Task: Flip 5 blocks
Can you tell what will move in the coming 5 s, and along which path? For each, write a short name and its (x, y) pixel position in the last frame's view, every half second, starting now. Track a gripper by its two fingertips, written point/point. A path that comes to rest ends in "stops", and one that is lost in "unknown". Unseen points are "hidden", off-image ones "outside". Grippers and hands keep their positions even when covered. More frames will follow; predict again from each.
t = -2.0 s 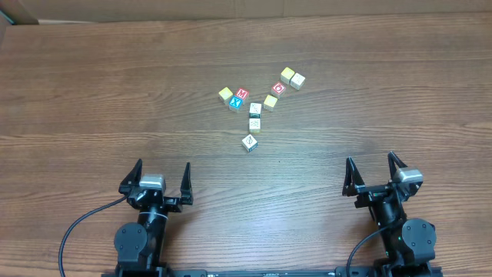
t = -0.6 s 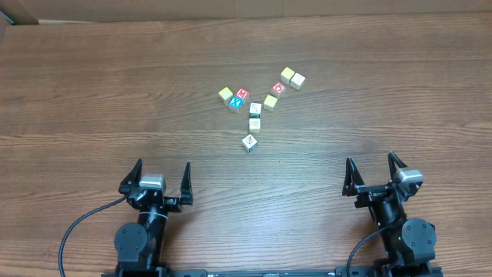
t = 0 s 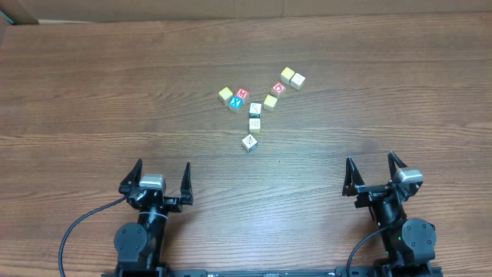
robot's left gripper: (142, 160)/(183, 163) (149, 159)/(189, 165) (166, 160)/(201, 167) (201, 138)/(236, 142) (225, 139)/(258, 141) (231, 147)/(265, 146) (242, 160)/(271, 156) (244, 156)/(266, 148) (245, 149)/(257, 144) (245, 148)/(250, 146) (240, 159)/(244, 158)
robot's right gripper: (350, 156)/(394, 154) (345, 157)/(389, 153) (324, 178)/(362, 167) (315, 164)/(352, 167) (312, 166)/(349, 182) (312, 166)/(349, 182) (312, 167)/(350, 184) (312, 169)/(350, 185) stops

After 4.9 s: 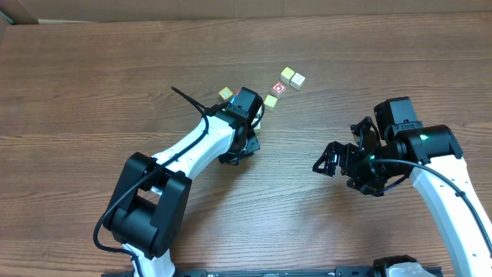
robot's left gripper: (242, 155)/(246, 153) (249, 173)/(253, 172) (253, 191)/(257, 191) (260, 223)/(264, 222) (255, 199)/(258, 198) (256, 209)/(260, 209) (251, 211)/(270, 209) (242, 181)/(267, 178) (240, 139)/(266, 136) (257, 133)/(269, 133) (254, 127)/(261, 127)

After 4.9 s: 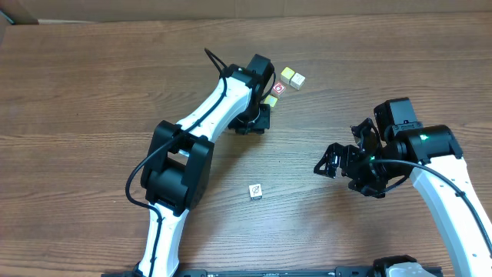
cream and yellow block: hidden (245, 123) hidden hidden hidden hidden (238, 192) stops
robot's left gripper: (254, 132)/(263, 132) (247, 128)/(252, 128) (224, 153)/(230, 152) (232, 210)/(242, 210) (237, 207)/(246, 206) (226, 200)/(232, 198) (228, 196)/(235, 194) (231, 196)/(240, 194) (232, 196)/(237, 195) (218, 191)/(219, 191) (226, 197)/(226, 197)

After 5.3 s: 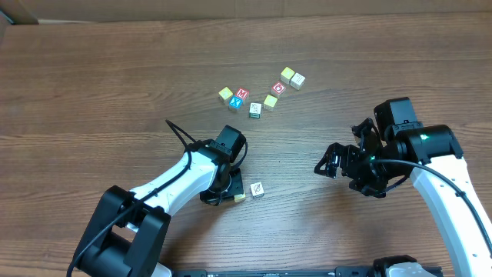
white block with green side: (255, 111) (255, 111) (255, 111) (255, 111) hidden hidden hidden (255, 111) hidden (242, 111) hidden
robot's left gripper: (230, 196)/(230, 196) (235, 195)/(235, 195) (236, 196)/(236, 196) (238, 194)/(238, 194) (220, 191)/(230, 187) (236, 134)/(257, 132) (252, 112)/(270, 114) (254, 108)/(266, 111) (257, 113)/(260, 113) (244, 106)/(248, 106) (235, 143)/(239, 143)

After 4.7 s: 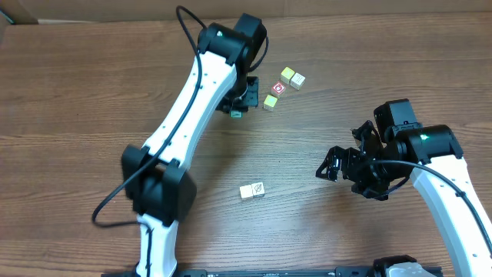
white block with green side: (236, 111) hidden hidden hidden hidden hidden hidden (225, 197) hidden hidden hidden
robot's left gripper: (238, 110)/(242, 110) (223, 176)/(227, 176) (223, 217)/(226, 217) (225, 205)/(229, 204) (227, 197)/(231, 196) (222, 202)/(234, 199) (215, 196)/(238, 190) (211, 188)/(212, 188) (208, 207)/(208, 207) (218, 206)/(218, 206) (219, 203)/(219, 203)

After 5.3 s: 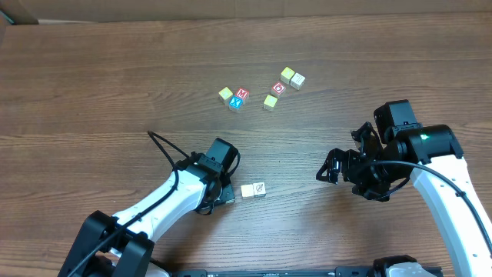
robot's left gripper: (218, 197)/(218, 197) (220, 196)/(220, 196) (225, 197)/(225, 197) (228, 195)/(228, 195) (224, 206)/(224, 206) (234, 217)/(234, 217) (237, 212)/(237, 212) (241, 210)/(241, 210) (243, 209)/(243, 209) (233, 224)/(234, 224) (209, 210)/(216, 207)

